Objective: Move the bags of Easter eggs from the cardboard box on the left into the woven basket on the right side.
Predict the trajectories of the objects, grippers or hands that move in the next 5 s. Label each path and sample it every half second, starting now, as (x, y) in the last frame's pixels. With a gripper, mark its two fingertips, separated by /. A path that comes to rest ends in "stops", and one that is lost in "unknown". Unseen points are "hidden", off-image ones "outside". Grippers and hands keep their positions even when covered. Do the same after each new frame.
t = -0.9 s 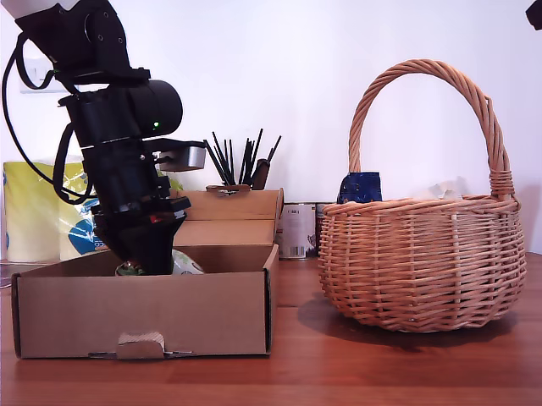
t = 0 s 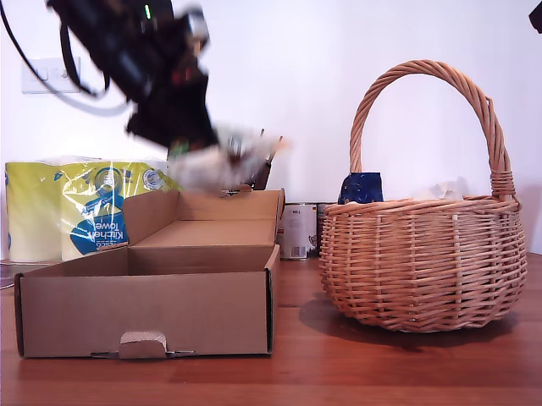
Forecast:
white and green Easter egg bag: (220, 159) (235, 110) (281, 80) (341, 107) (401, 134) (425, 175) (425, 184) (426, 189) stops
black robot gripper: (215, 159)/(224, 152) (225, 110)/(235, 102) (276, 84)/(283, 78) (345, 112)/(352, 106) (415, 141)/(421, 135) (440, 184)/(445, 178) (394, 126)/(422, 113) (315, 101)/(347, 87) (184, 126)/(195, 120) outside outside

